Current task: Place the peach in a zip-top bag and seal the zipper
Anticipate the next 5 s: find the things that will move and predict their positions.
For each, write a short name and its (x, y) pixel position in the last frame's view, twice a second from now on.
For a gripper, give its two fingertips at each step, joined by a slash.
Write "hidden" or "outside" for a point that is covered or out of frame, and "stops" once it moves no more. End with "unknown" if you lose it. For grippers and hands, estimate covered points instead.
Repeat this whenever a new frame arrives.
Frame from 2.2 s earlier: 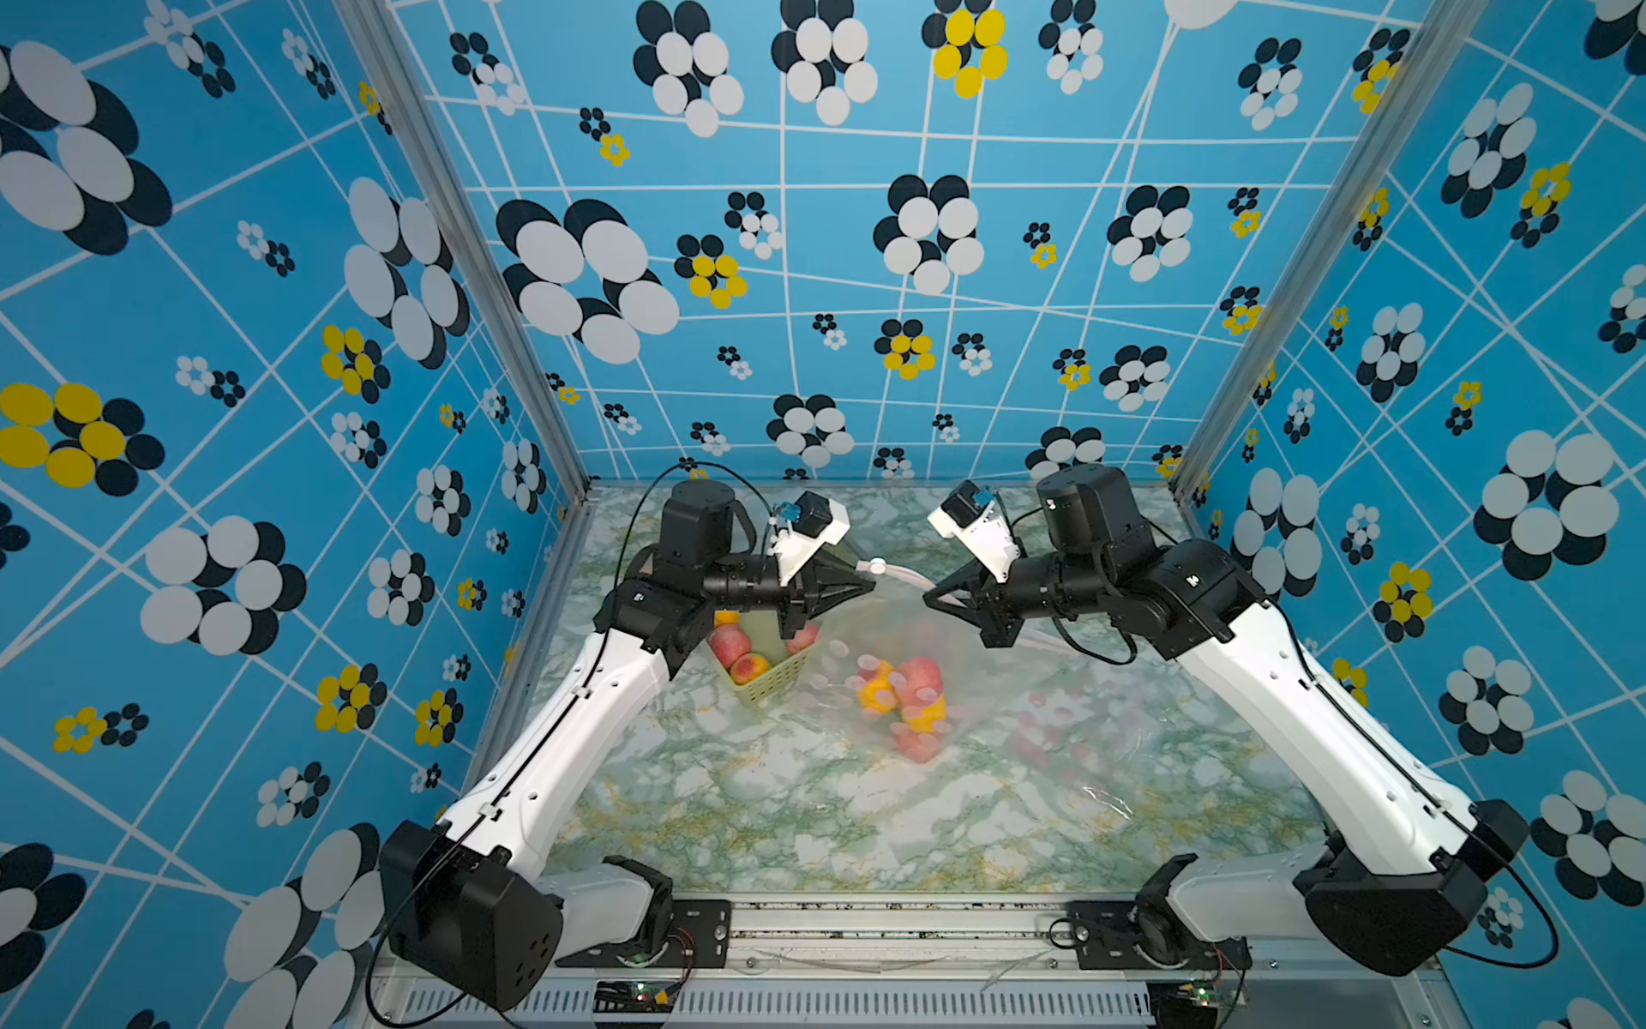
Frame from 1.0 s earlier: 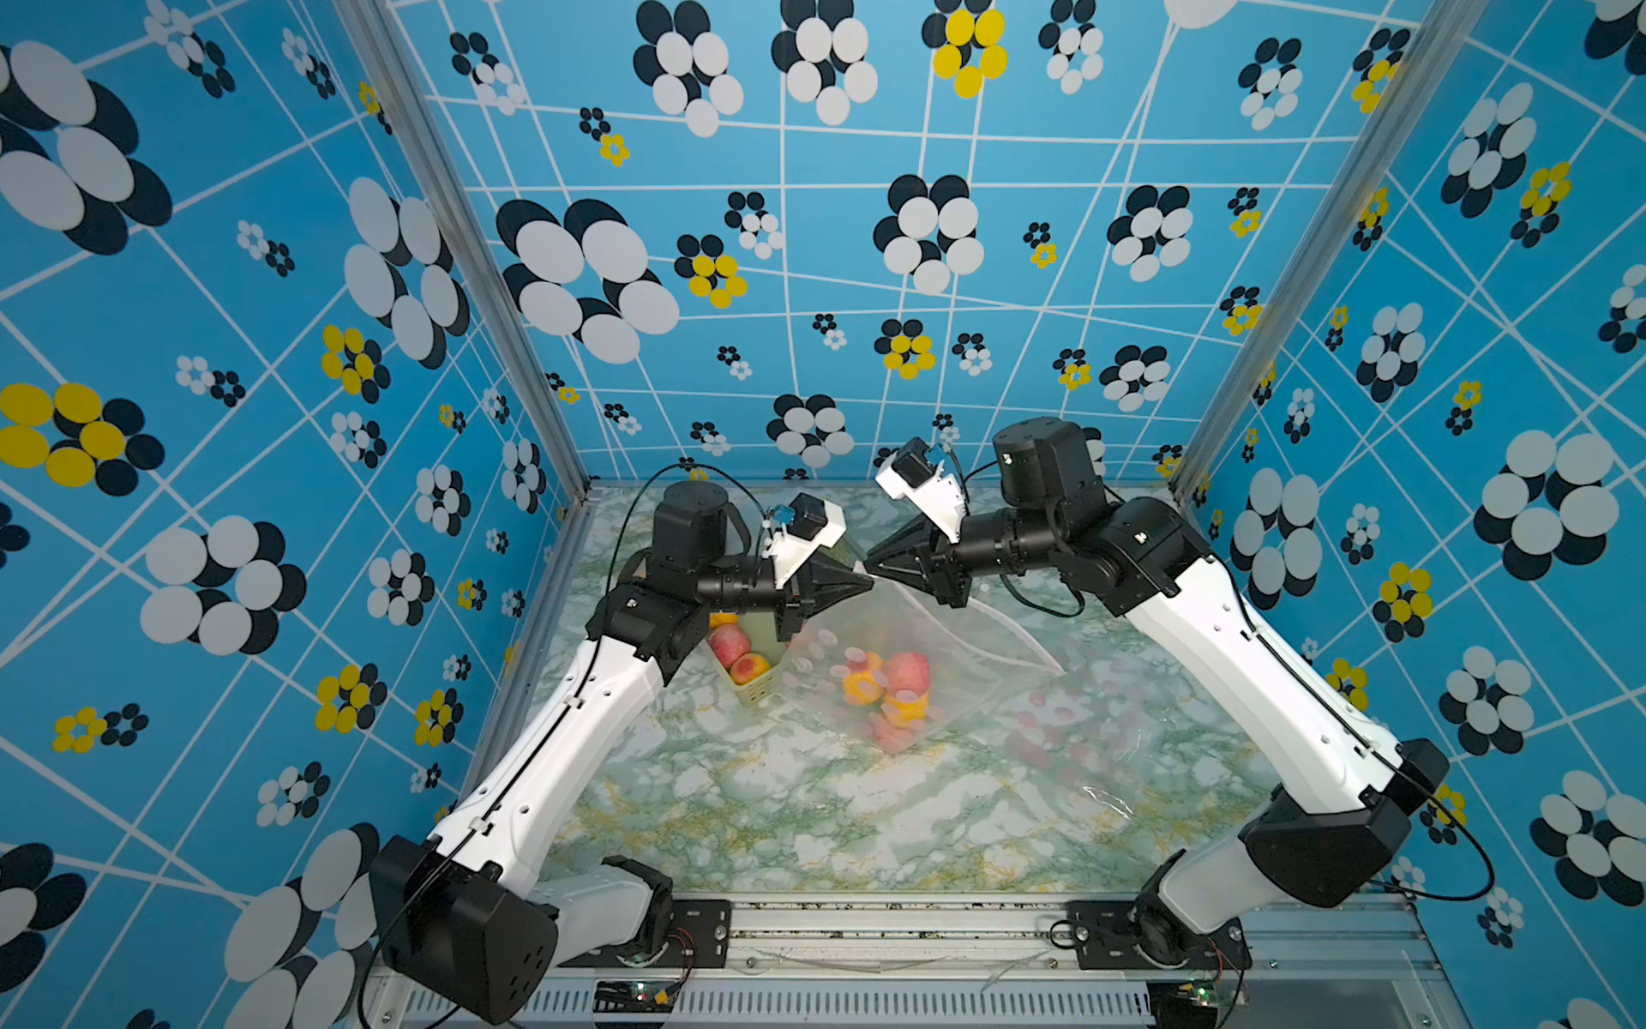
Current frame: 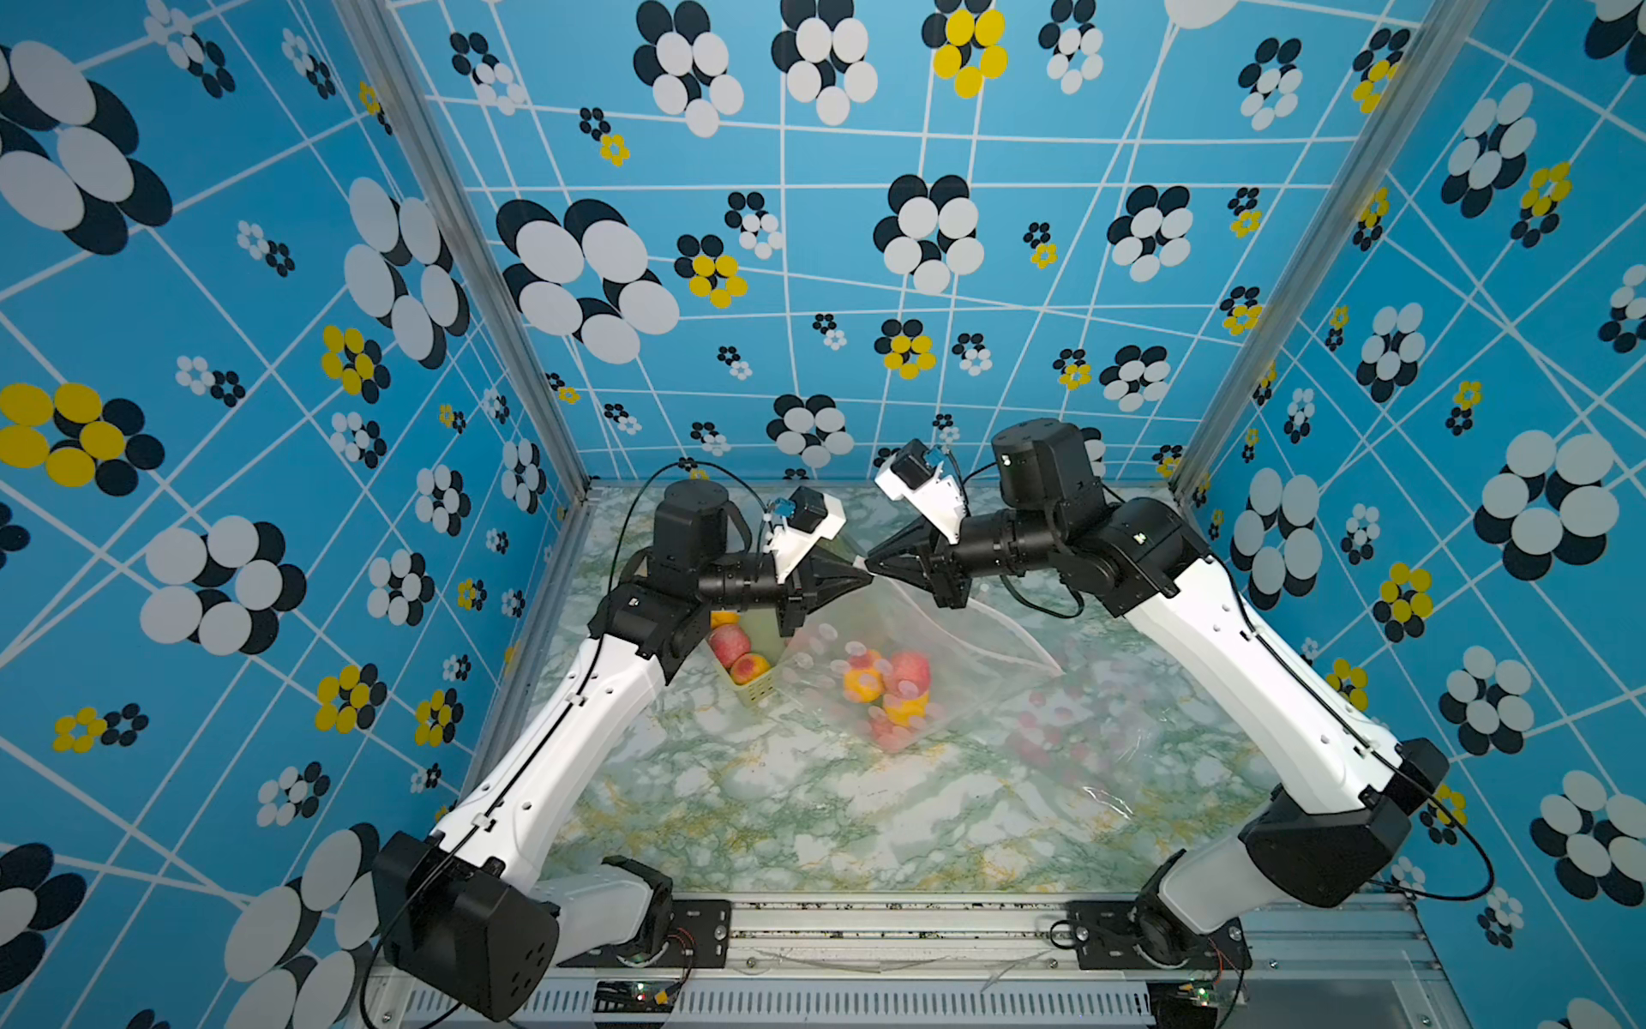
clear zip bag filled with peaches: (903, 656) (900, 655) (896, 651) (876, 638) (859, 621) (862, 607) (903, 556) (952, 496) (932, 482) (903, 483) (889, 481)
robot's left gripper: (871, 575)/(871, 577) (869, 576)/(869, 578) (856, 576)/(857, 577) (819, 554)/(820, 555) (781, 531)/(783, 532) (783, 531)/(785, 532) (885, 501)/(887, 502) (924, 469)/(926, 470) (886, 473)/(887, 473) (857, 480)/(859, 479) (823, 483)/(831, 480)
robot's right gripper: (868, 565)/(869, 561) (878, 572)/(879, 568) (896, 582)/(898, 578) (930, 594)/(932, 590) (967, 585)/(970, 581) (978, 557)/(981, 554) (1035, 445)/(1040, 444) (1021, 371)/(1025, 371) (965, 403)/(993, 406) (994, 466)/(1026, 472) (984, 597)/(1019, 605)

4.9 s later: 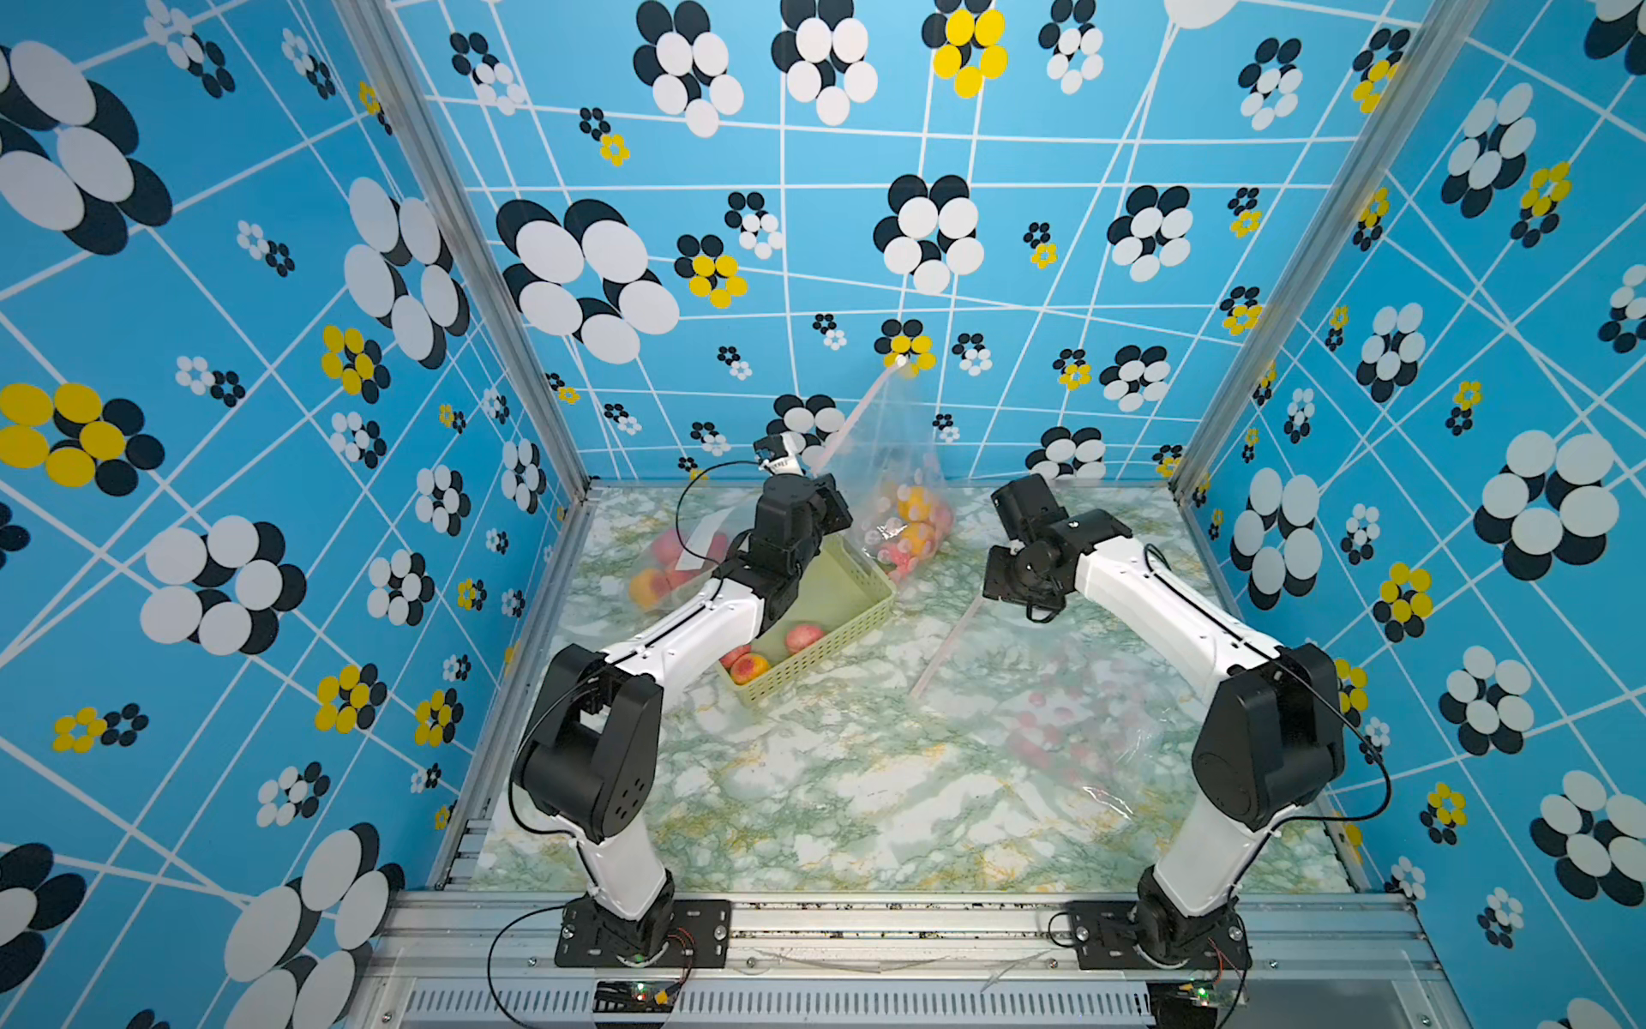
clear zip bag filled with peaches: (890, 481) (887, 481) (885, 481) (885, 481) (885, 481) (884, 481) (882, 481) (882, 481) (878, 486) (875, 493) (867, 506)
clear zip bag with pink print: (1042, 705) (1042, 705) (1042, 705) (1042, 705) (1042, 705) (1037, 691) (1009, 646) (997, 633) stops
robot's left gripper: (827, 480)/(834, 478) (793, 486)/(824, 474) (753, 510)/(808, 488) (746, 526)/(803, 503) (746, 534)/(803, 511) (774, 548)/(824, 534) (839, 584)/(876, 578) (896, 573)/(918, 570) (905, 571)/(927, 568) stops
robot's right gripper: (991, 585)/(1023, 592) (955, 614)/(994, 624) (940, 615)/(972, 623) (945, 630)/(964, 635) (958, 639)/(958, 639) (951, 625)/(951, 626) (935, 600)/(935, 600) stops

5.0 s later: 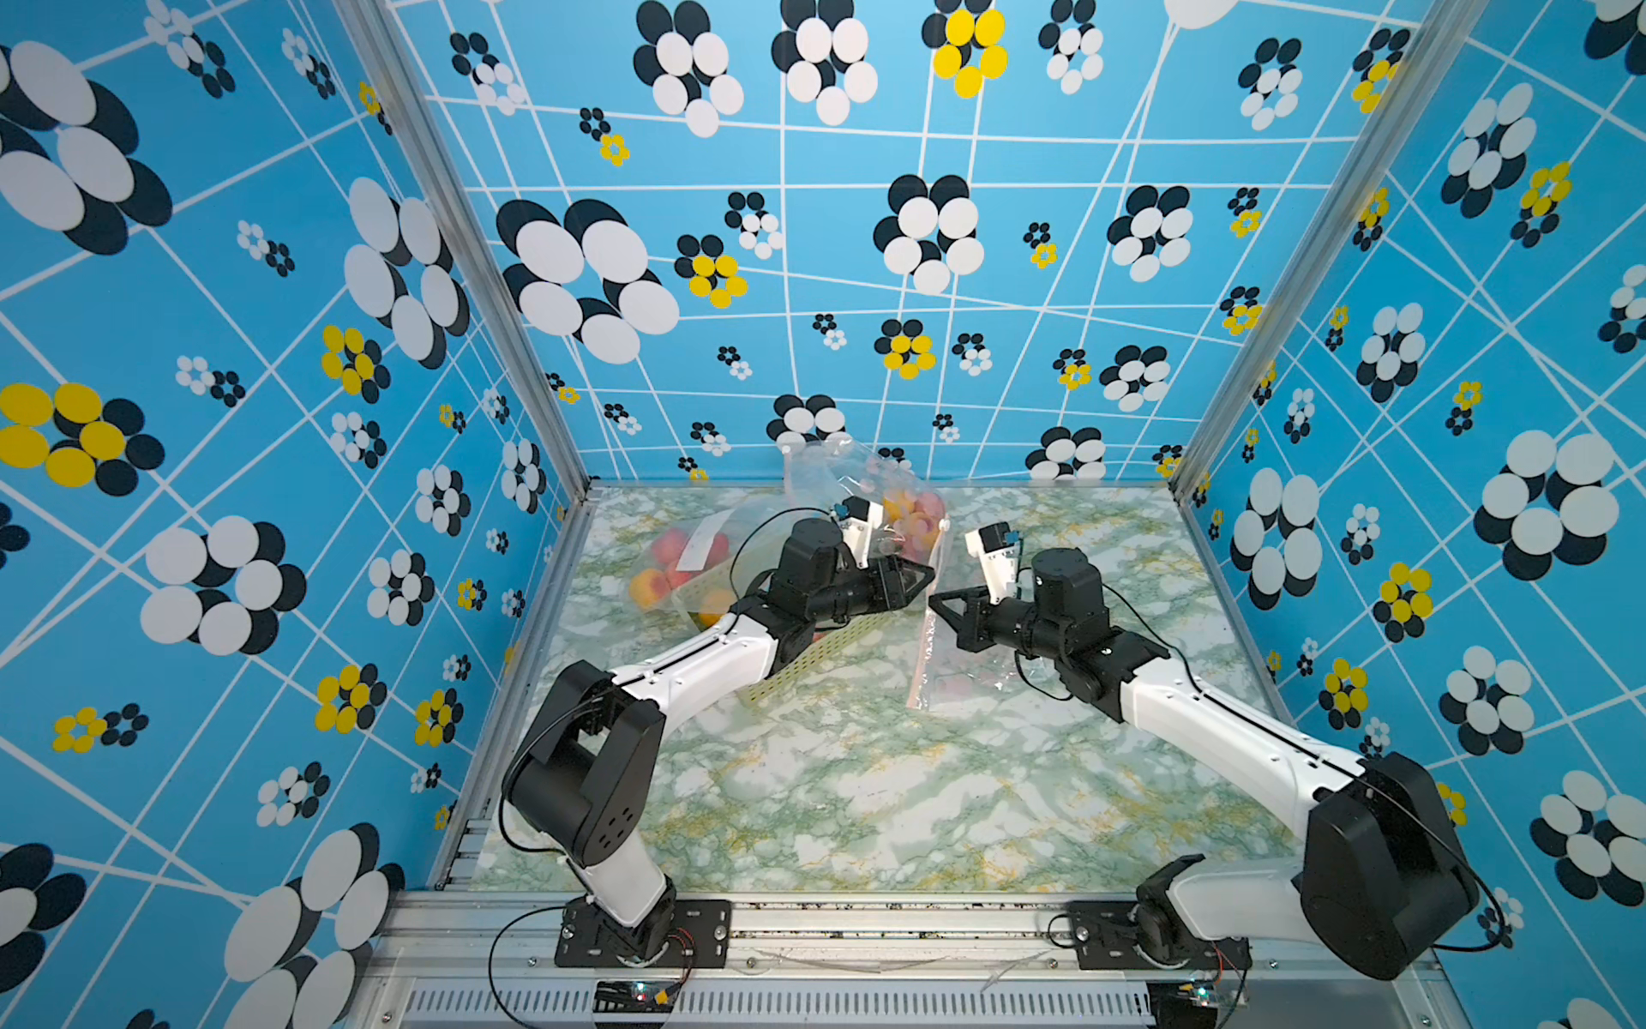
robot's left gripper: (917, 578)/(935, 575) (935, 581)/(937, 581) (920, 575)/(921, 575) (889, 576)/(890, 576) (900, 587)/(901, 587) (897, 586)/(899, 586) (897, 586)/(899, 586) (893, 583)/(894, 583) (878, 580)/(879, 580) (878, 575)/(888, 576) (845, 576)/(888, 578)
robot's right gripper: (930, 601)/(930, 601) (931, 605)/(932, 605) (941, 602)/(941, 602) (968, 610)/(969, 610) (940, 593)/(971, 602) (902, 603)/(942, 610) (905, 582)/(940, 588) (921, 601)/(943, 604) (964, 620)/(965, 620) (989, 597)/(990, 597) (970, 605)/(970, 605)

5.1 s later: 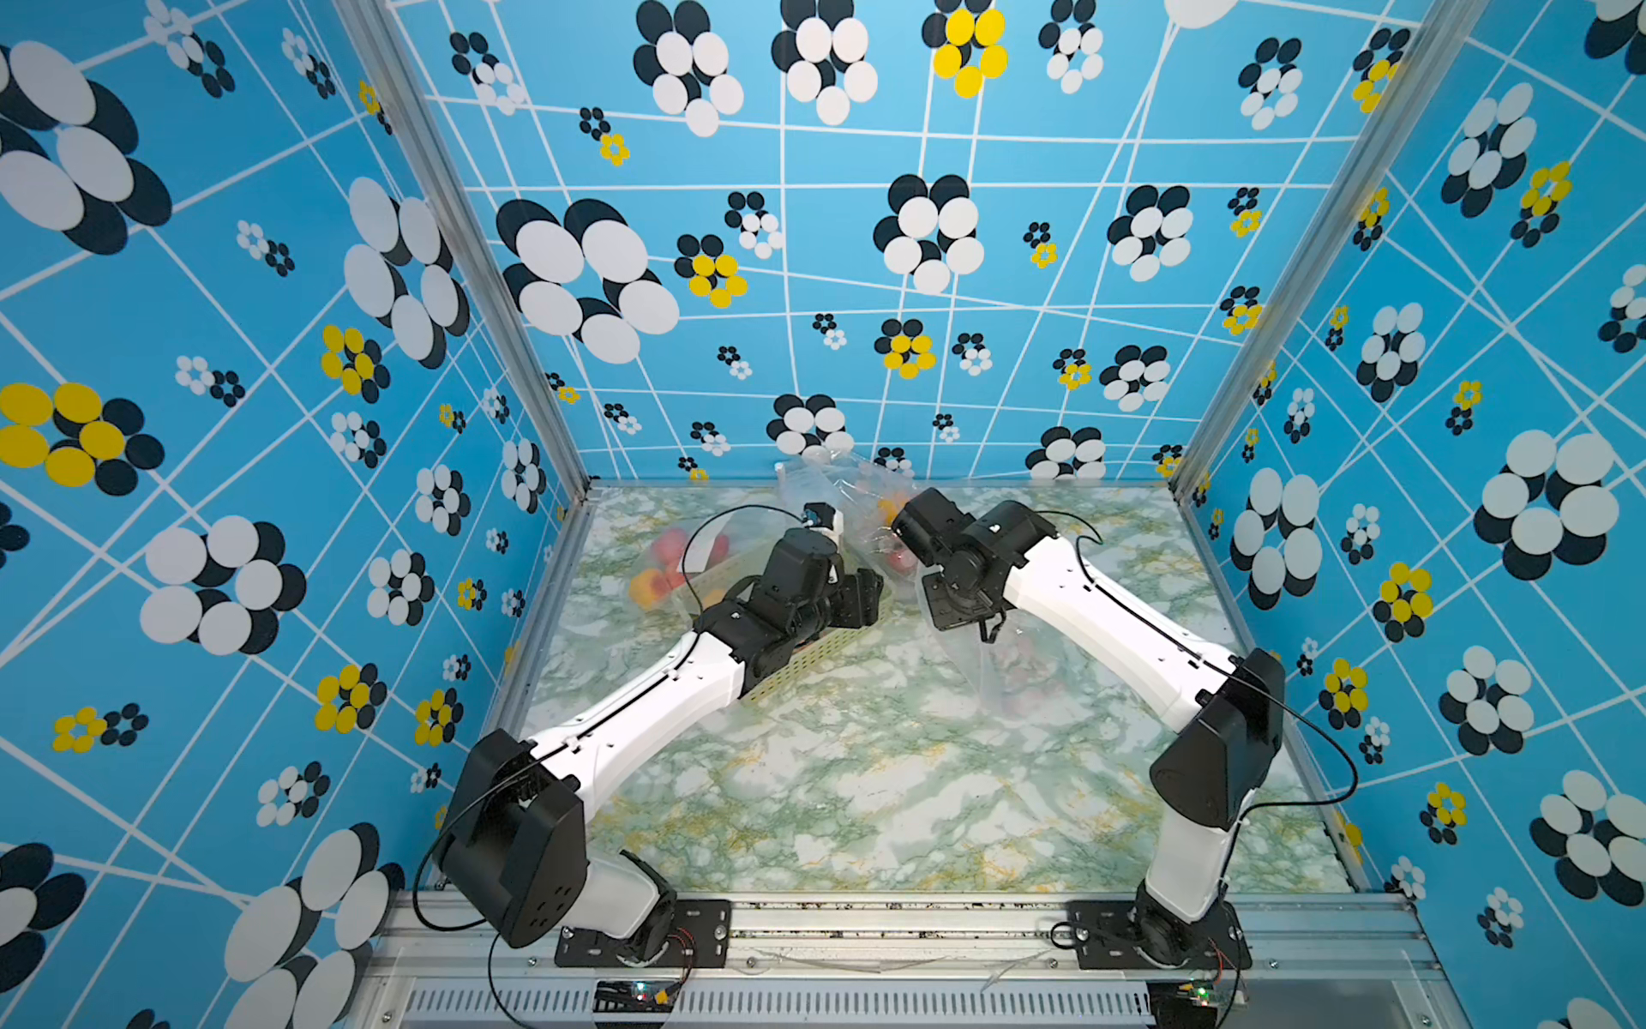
white-labelled zip bag of peaches: (682, 561) (682, 561) (671, 548) (664, 541) stops
yellow-orange peach: hidden hidden hidden (715, 620) (715, 620) (715, 620) (740, 611) (815, 584) (890, 557) (905, 571) (915, 588)
robot's left gripper: (835, 581)/(881, 582) (766, 623)/(815, 630) (740, 607)/(793, 615) (716, 601)/(768, 608) (702, 607)/(757, 612) (712, 607)/(759, 611) (731, 600)/(768, 601) (795, 574)/(829, 570) (878, 569)/(908, 565) (909, 582)/(938, 578) (899, 591)/(933, 594)
robot's right gripper: (967, 605)/(968, 605) (959, 607)/(960, 606) (953, 604)/(954, 604) (951, 604)/(951, 603) (950, 607)/(951, 606) (947, 606)/(948, 605) (946, 616)/(947, 616) (942, 615)/(942, 615) stops

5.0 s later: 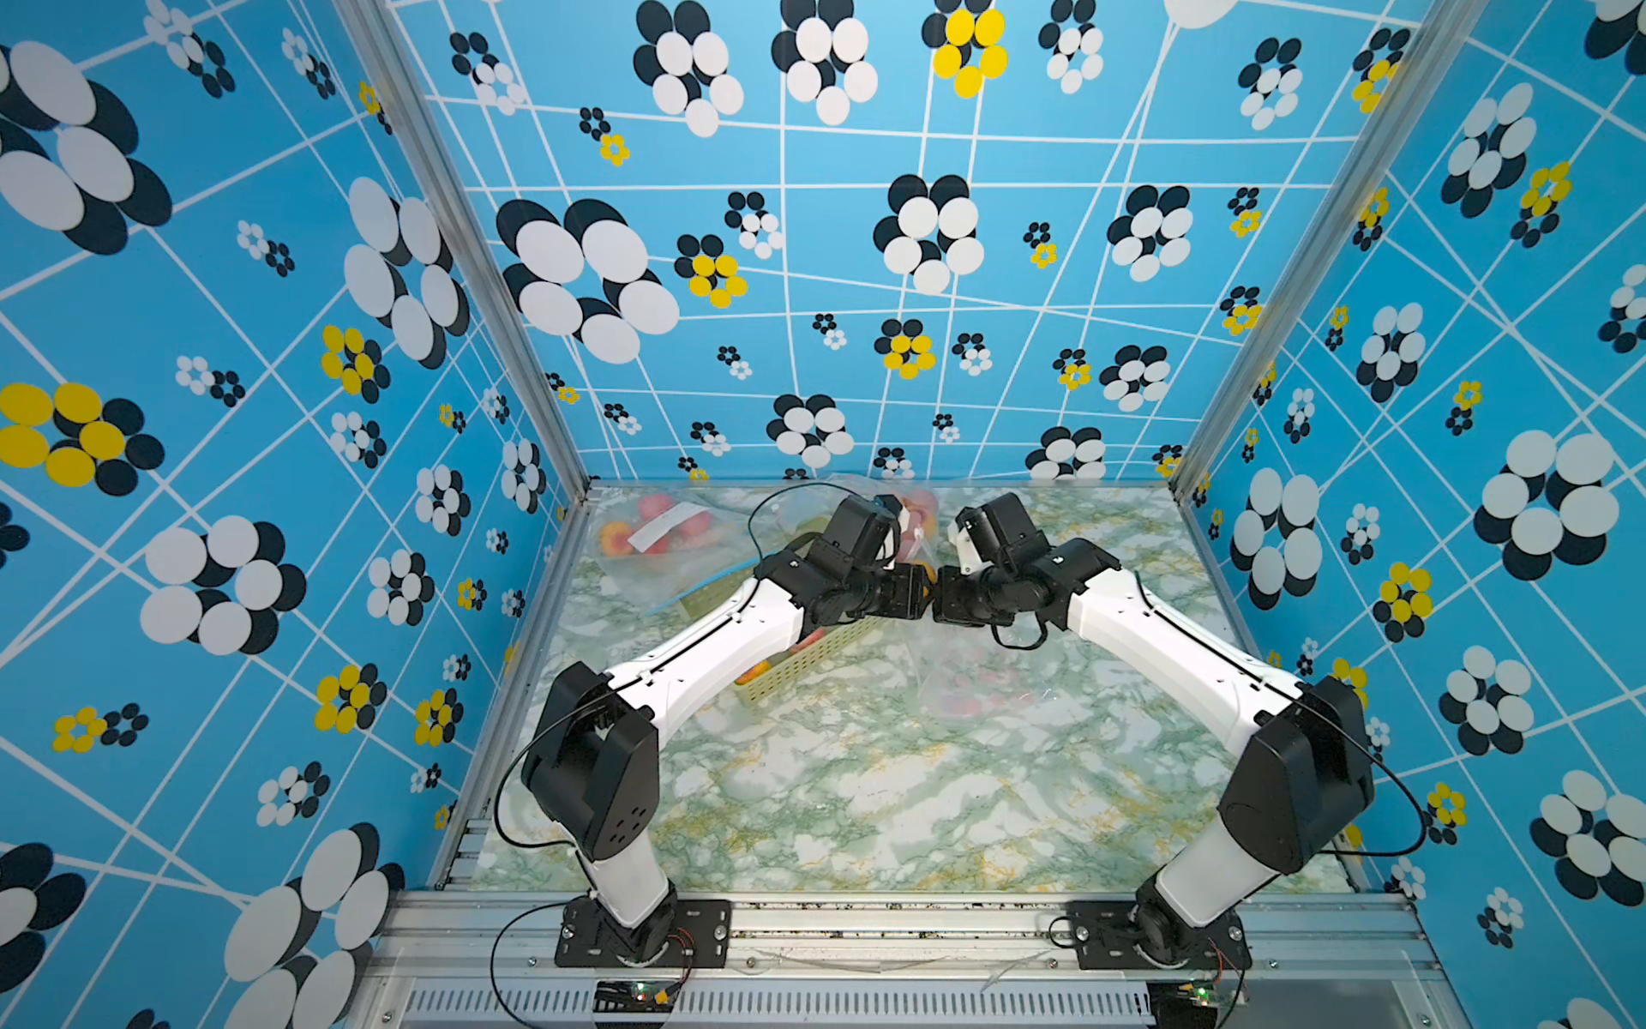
yellow-orange peach: (916, 589) (918, 628) (918, 625) (921, 632) (923, 636) stops
robot's left gripper: (898, 590)/(934, 594) (882, 591)/(936, 598) (869, 566)/(927, 576) (779, 582)/(834, 594) (725, 631)/(776, 639) (713, 644)/(759, 649) (723, 646)/(772, 651) (727, 632)/(772, 637) (726, 632)/(772, 637) (733, 629)/(768, 632) (783, 575)/(819, 575)

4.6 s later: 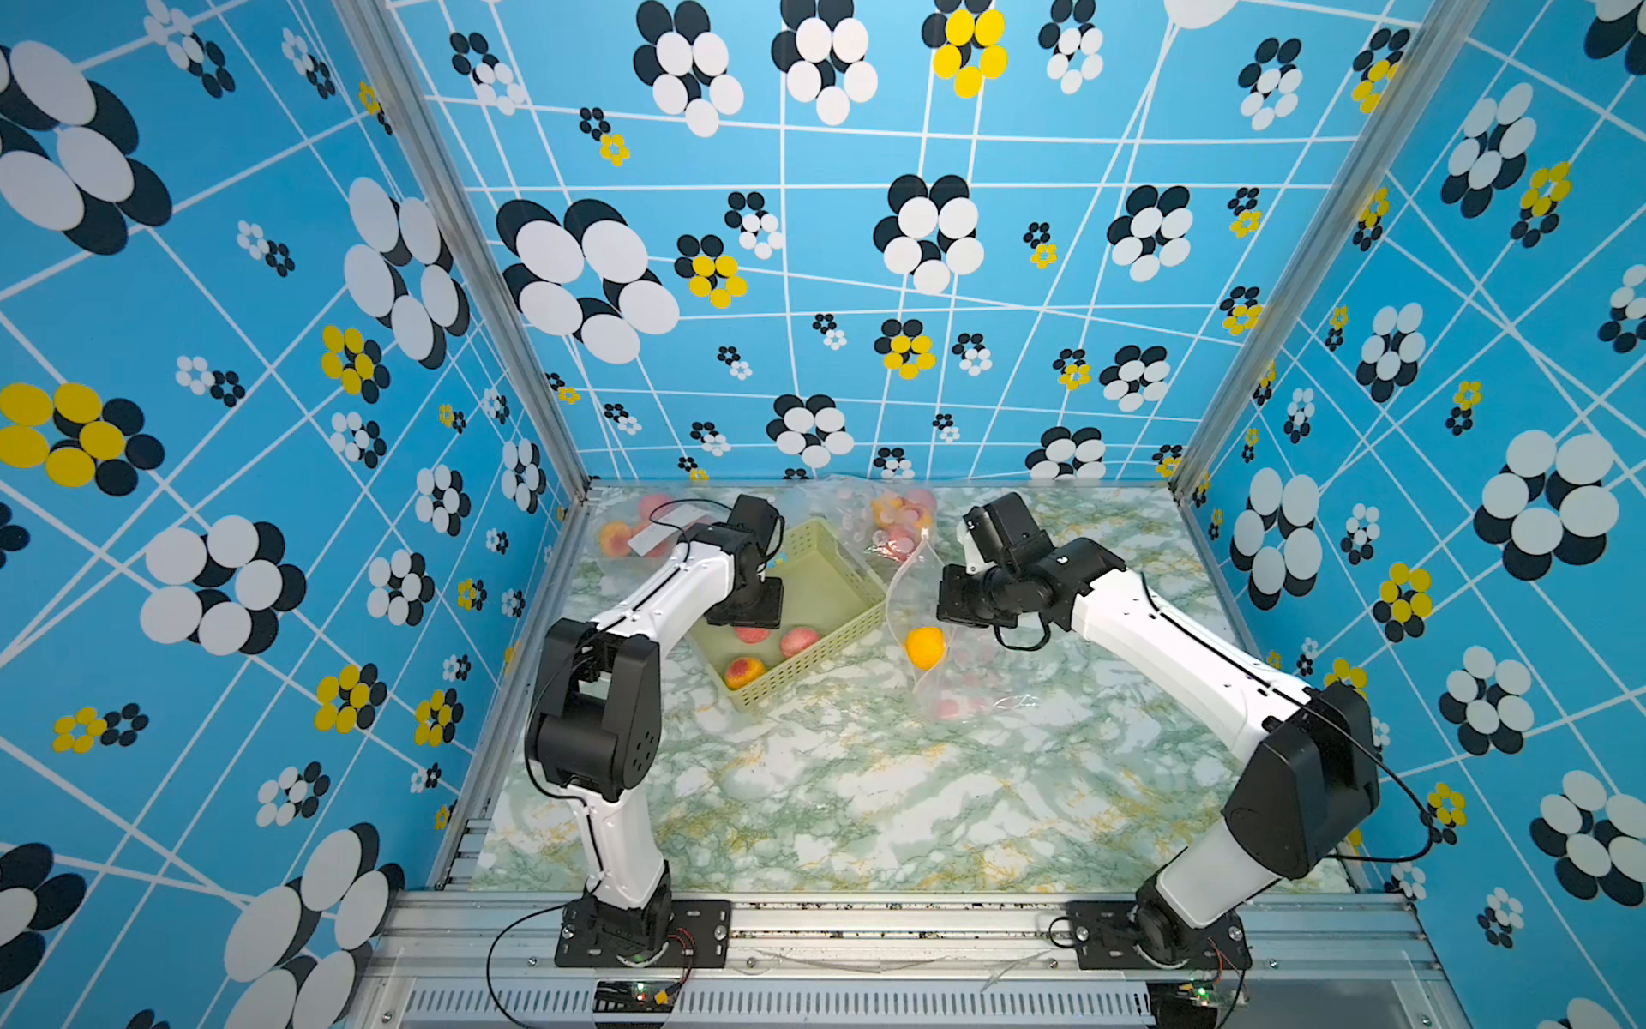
pink-red peach: (751, 625) hidden (918, 584) (919, 602) (920, 620) (921, 638) stops
robot's left gripper: (736, 619)/(772, 621) (804, 568)/(839, 567) (903, 579)/(935, 580) (897, 588)/(942, 593) (884, 580)/(934, 589) (821, 564)/(882, 578) (753, 605)/(807, 609) (764, 639)/(814, 641) (773, 642)/(818, 643) stops

